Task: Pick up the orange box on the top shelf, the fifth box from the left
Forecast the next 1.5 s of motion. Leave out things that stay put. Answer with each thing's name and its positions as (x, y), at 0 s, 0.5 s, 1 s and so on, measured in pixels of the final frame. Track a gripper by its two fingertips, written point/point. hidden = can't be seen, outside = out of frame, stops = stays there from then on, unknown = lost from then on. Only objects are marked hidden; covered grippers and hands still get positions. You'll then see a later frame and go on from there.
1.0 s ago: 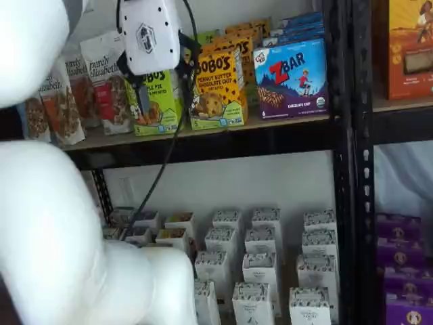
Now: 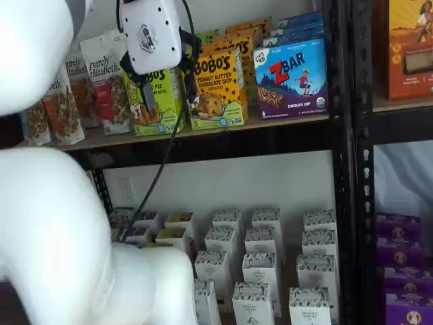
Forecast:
gripper: (154, 106)/(193, 98) (158, 91)/(195, 86) (167, 77)/(202, 71) (176, 65)/(209, 58)

